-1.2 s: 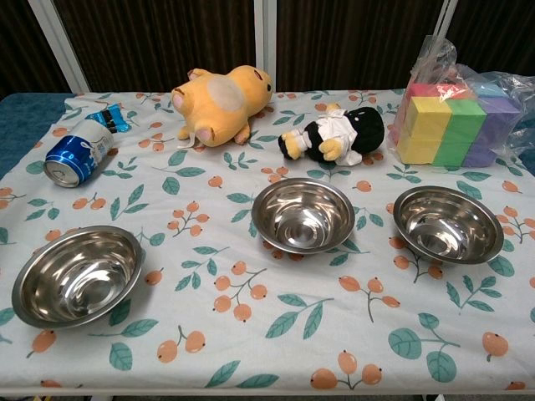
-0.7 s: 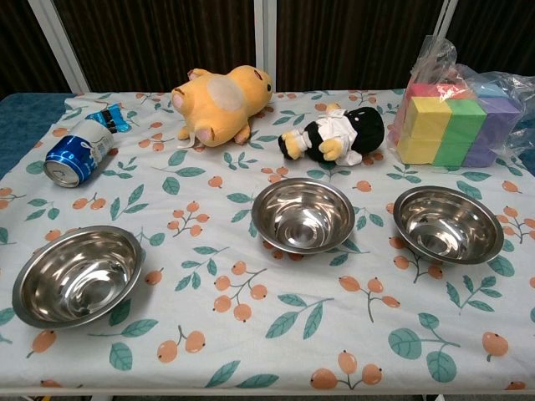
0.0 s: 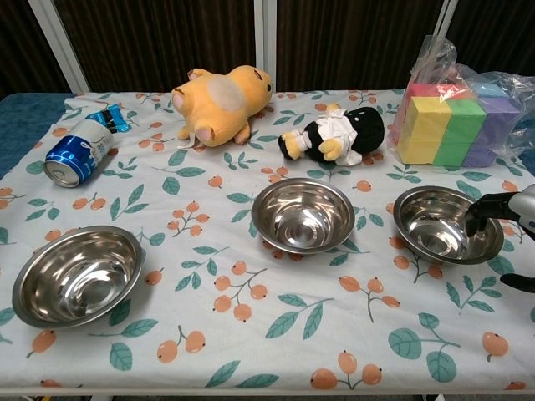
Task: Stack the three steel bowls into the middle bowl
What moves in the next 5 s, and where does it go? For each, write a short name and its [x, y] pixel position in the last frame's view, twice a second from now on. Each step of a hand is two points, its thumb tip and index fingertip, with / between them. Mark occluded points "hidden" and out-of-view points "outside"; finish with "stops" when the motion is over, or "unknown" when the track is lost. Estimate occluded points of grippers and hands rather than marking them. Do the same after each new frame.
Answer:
steel bowl: [447, 226] [450, 223] [469, 216] [426, 190] [361, 179] [312, 199] [299, 213] stops
right robot hand: [502, 279]/[470, 234] [473, 274]/[467, 253] [454, 259]/[474, 258] [402, 234]/[428, 236] [341, 228]/[363, 227] [304, 248]/[291, 221] [318, 231]/[256, 158] [379, 104]/[357, 47] [420, 46]/[430, 0] [435, 57]/[451, 0] [448, 62]/[462, 0]
left robot hand: outside outside outside outside outside outside outside [0, 259]/[32, 174] [0, 288]/[31, 210] [0, 332]/[38, 267] [12, 346]/[65, 295]

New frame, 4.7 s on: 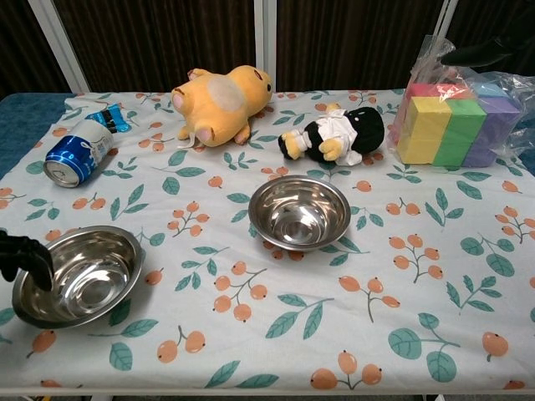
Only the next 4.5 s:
steel bowl: [78, 277] [78, 277] [78, 277] [85, 270] [104, 260] [200, 207] [277, 191] [301, 203] [298, 211] [298, 211]
right robot hand: [442, 60]/[460, 0] [451, 63]/[464, 0] [450, 68]/[456, 0] [456, 72]/[447, 6] [472, 54]/[481, 0] outside outside outside outside outside
left robot hand: [0, 347]/[47, 289] [20, 346]/[77, 298] [43, 332]/[74, 306] [60, 320]/[58, 308] [59, 309]/[60, 296] [164, 253]/[161, 241] [242, 235]/[241, 223] [247, 214]/[270, 191] [142, 190]/[184, 138] [12, 190]/[48, 113]

